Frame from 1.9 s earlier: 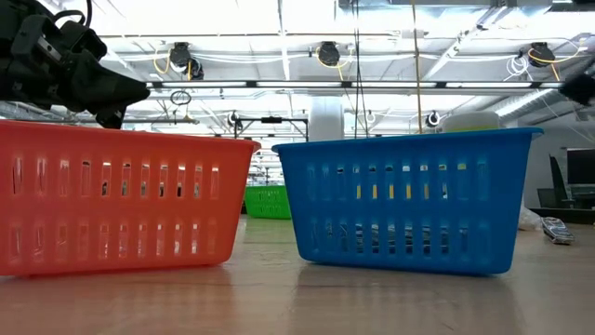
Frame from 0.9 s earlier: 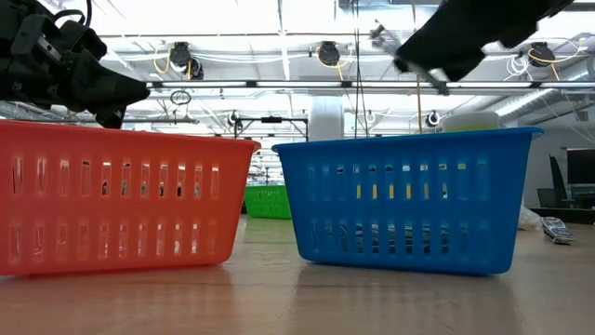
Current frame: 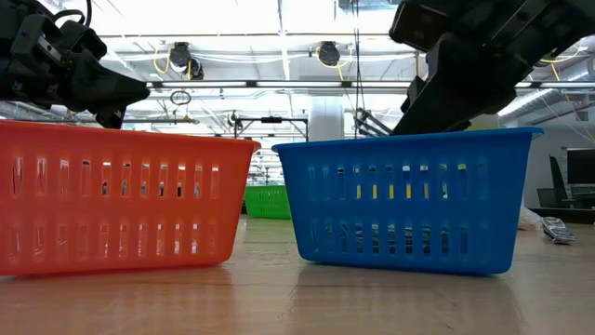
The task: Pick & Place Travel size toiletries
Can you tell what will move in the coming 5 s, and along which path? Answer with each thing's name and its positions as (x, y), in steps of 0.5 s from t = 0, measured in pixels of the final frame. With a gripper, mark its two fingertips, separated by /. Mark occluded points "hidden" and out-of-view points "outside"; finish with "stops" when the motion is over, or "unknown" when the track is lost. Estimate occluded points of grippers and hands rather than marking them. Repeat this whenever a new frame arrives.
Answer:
wrapped dark toiletry pack: (398, 138) (396, 225) (395, 242) stops
robot's right gripper: (359, 133)/(357, 138) (362, 126)/(358, 138) (518, 103)/(494, 121) outside outside outside outside outside outside outside outside

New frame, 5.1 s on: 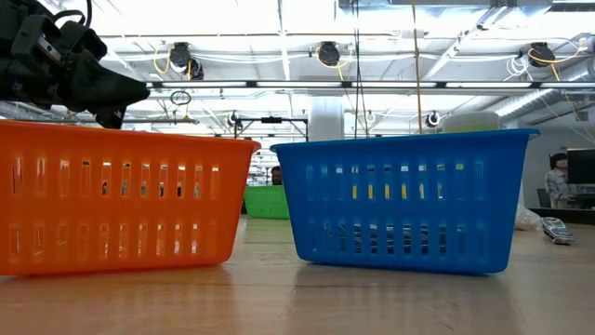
blue toothbrush pack: hidden hidden (507, 11) (466, 6) (409, 48) (399, 99) (406, 116) (402, 121) (402, 121) (403, 121) (401, 139)
robot's right gripper: outside outside outside outside (356, 4)/(355, 17) (352, 84)/(350, 96) (362, 105)/(360, 115) stops

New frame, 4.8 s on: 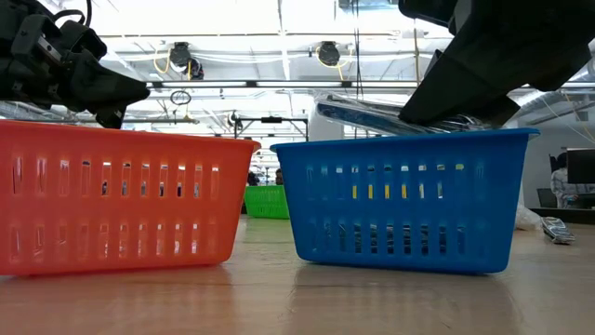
blue toothbrush pack: (403, 121) (399, 167) (395, 213) (392, 240) stops
robot's right gripper: (360, 103)/(358, 119) (360, 103)/(357, 119) (357, 96)/(353, 124) (379, 71)/(365, 110) (570, 101)/(536, 124) outside outside outside outside outside outside

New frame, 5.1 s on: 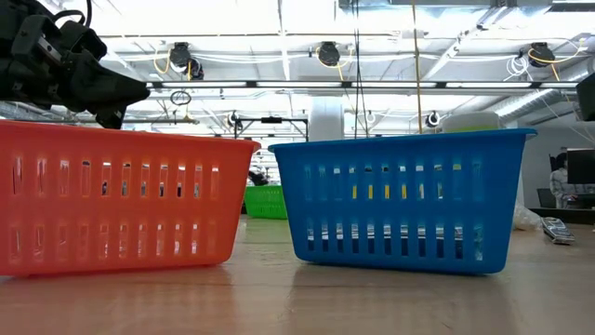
slim clear toiletry pack: hidden (591, 229) (569, 157) (503, 35) (424, 34) (390, 118) (392, 166) (395, 230) stops
robot's right gripper: outside outside outside/(585, 178) (441, 5)/(435, 14) (376, 21)/(374, 27) (371, 116)/(369, 119) (370, 119)/(367, 124) (393, 97)/(387, 103) (522, 127)/(512, 131) outside/(589, 228) outside

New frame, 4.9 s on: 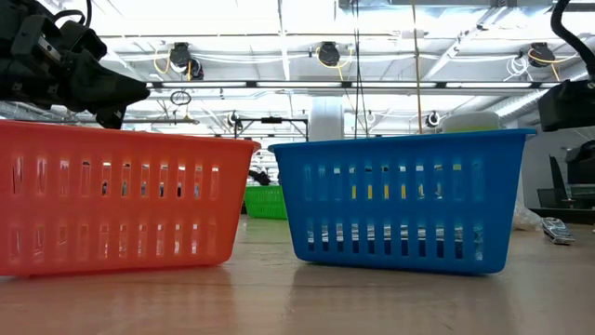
black and clear toiletry pack: hidden (593, 232) (592, 187) (588, 106) (550, 47) (495, 31) (460, 64) (425, 98) (398, 124) (404, 119) (395, 114)
robot's right gripper: outside outside outside outside (549, 18)/(537, 29) (410, 5)/(405, 13) (365, 107)/(363, 110) (368, 123)/(367, 126) (366, 119)/(364, 122) (376, 111)/(371, 119) (372, 92)/(360, 112)

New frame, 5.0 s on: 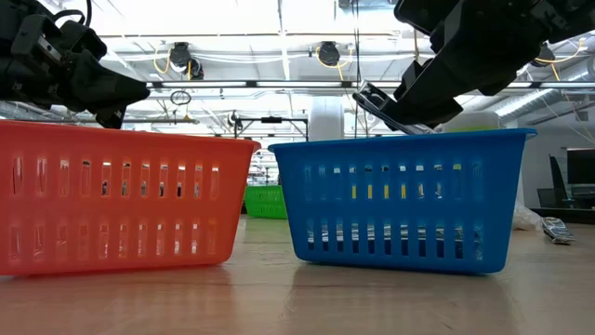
black and clear toiletry pack: (395, 114) (394, 118) (409, 237) stops
black and clear toiletry pack: (557, 230) (557, 230) (557, 230) (557, 230) (559, 231) (566, 232) (573, 232) (576, 230) (543, 127) (514, 30) hidden
robot's right gripper: (372, 92)/(360, 112) (371, 86)/(362, 117) (382, 63)/(361, 88) (480, 70)/(450, 94) (540, 223)/(516, 220) (564, 245)/(539, 243) outside/(582, 258) (584, 252)/(580, 252) (525, 122)/(519, 126) outside outside

